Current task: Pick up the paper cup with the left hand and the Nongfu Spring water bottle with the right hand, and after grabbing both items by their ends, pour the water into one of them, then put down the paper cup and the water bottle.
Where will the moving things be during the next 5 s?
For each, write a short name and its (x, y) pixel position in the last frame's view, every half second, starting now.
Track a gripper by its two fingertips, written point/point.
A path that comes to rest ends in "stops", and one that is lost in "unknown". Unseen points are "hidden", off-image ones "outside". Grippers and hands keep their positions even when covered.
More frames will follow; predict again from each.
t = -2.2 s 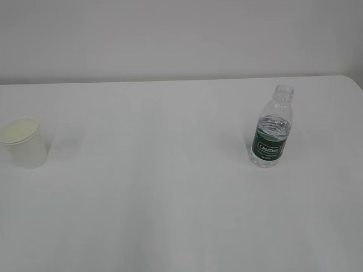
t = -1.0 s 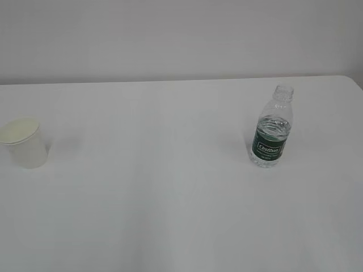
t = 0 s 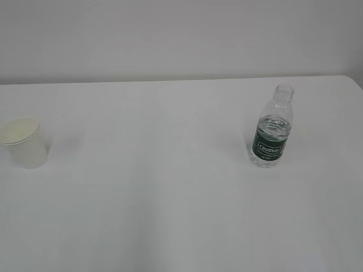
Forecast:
robot's left gripper: outside outside outside outside outside outside outside outside outside outside/(13, 130) (1, 157)/(25, 157)
robot's right gripper: outside outside outside outside outside outside (351, 99)/outside (327, 106)/outside (306, 113)/(340, 109) (287, 125)/(317, 121) (282, 135)/(311, 131)

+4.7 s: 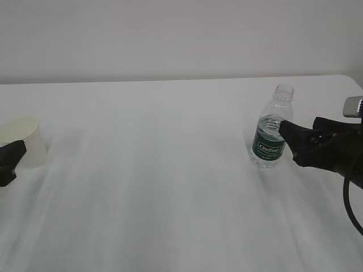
clear water bottle with green label: (272, 129) (272, 129) (272, 129) (272, 129) (273, 128) (273, 127) (274, 127) (273, 124) (272, 125) (276, 114) (286, 102)
robot's left gripper: outside/(21, 146) (2, 161)/(26, 161) (3, 161)/(27, 161) (6, 168)/(30, 168) (6, 168)/(30, 168) (6, 168)/(30, 168) (6, 168)/(30, 168) (6, 168)/(29, 168) (7, 168)/(29, 168) (6, 168)/(29, 168) (1, 168)/(29, 168)
robot's right gripper: (284, 128)/(314, 124) (278, 144)/(306, 140) (271, 164)/(302, 160) (264, 153)/(293, 149) (255, 144)/(283, 140) (251, 139)/(278, 136) (251, 140)/(276, 137) (250, 139)/(269, 136) (251, 140)/(266, 137) (251, 129)/(267, 125) (263, 120)/(279, 114)

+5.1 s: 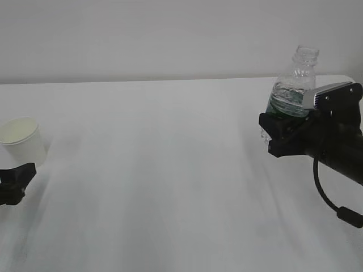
white paper cup: (24, 143) (24, 143) (24, 143) (24, 143) (24, 143) (24, 142) (28, 140) (46, 134) (68, 126) (102, 143) (148, 153)
clear water bottle with green label: (288, 100) (287, 97) (286, 96) (286, 96) (286, 96) (285, 96) (285, 97) (285, 98) (285, 99) (296, 94) (303, 90)
robot's left gripper: outside/(31, 168) outside/(26, 162) (7, 154)/(40, 152) (7, 148)/(41, 147) (13, 140)/(43, 139) (16, 144)/(44, 144) (25, 144)/(46, 144) (42, 128)/(61, 132) (74, 130)/(89, 135) (108, 145)/(119, 154) (157, 155)/(168, 168)
robot's right gripper: (263, 118)/(280, 112) (261, 115)/(278, 108) (261, 115)/(278, 108) (261, 115)/(278, 108) (261, 115)/(277, 108) (261, 115)/(277, 108) (261, 115)/(277, 108) (261, 115)/(277, 108) (261, 118)/(277, 110) (270, 115)/(287, 107) (278, 115)/(297, 106)

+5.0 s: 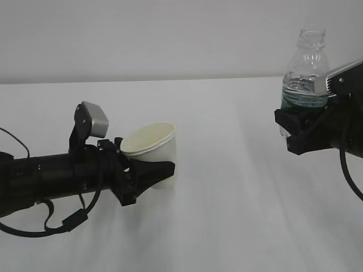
white paper cup: (151, 154) (184, 146) (205, 156) (223, 158) (236, 157) (247, 153) (249, 156) (250, 159) stops
clear water bottle with green label: (304, 90) (312, 96) (319, 96) (321, 105) (319, 114) (317, 121) (319, 121) (321, 121) (322, 123) (323, 128) (324, 129)
robot's left gripper: (160, 154)/(171, 167) (189, 146)/(200, 162) (211, 164)/(221, 183) (220, 157)/(230, 176) (233, 173)/(243, 193) (247, 152)/(258, 172) (246, 152)/(258, 172) (249, 158)/(260, 180) stops
robot's right gripper: (279, 115)/(297, 106) (288, 123)/(307, 114) (298, 126)/(317, 116) (305, 137)/(323, 123) (310, 148)/(324, 131) (310, 150)/(323, 132) (311, 154)/(322, 134) (322, 148)/(332, 127) (327, 150)/(335, 128) (330, 151)/(336, 128) (332, 151)/(336, 128)

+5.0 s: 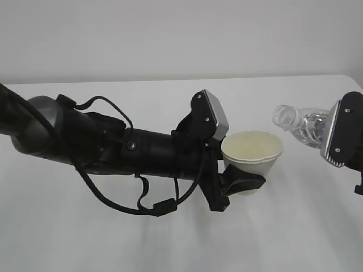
white paper cup: (251, 160) (251, 160) (251, 160) (253, 165) (257, 172) stops
robot's left gripper: (250, 160)/(261, 181) (250, 160)/(261, 181) (250, 160)/(261, 181) (249, 166)/(260, 186) (256, 171)/(267, 193) stops
robot's right gripper: (332, 151)/(336, 128) (331, 144)/(336, 121) (332, 140)/(335, 117) (331, 140)/(333, 117) (331, 141)/(333, 117) (331, 141)/(331, 117) (331, 141)/(330, 117) (331, 141)/(330, 118) (332, 138)/(330, 115) (333, 137)/(330, 114) (333, 132)/(329, 109)

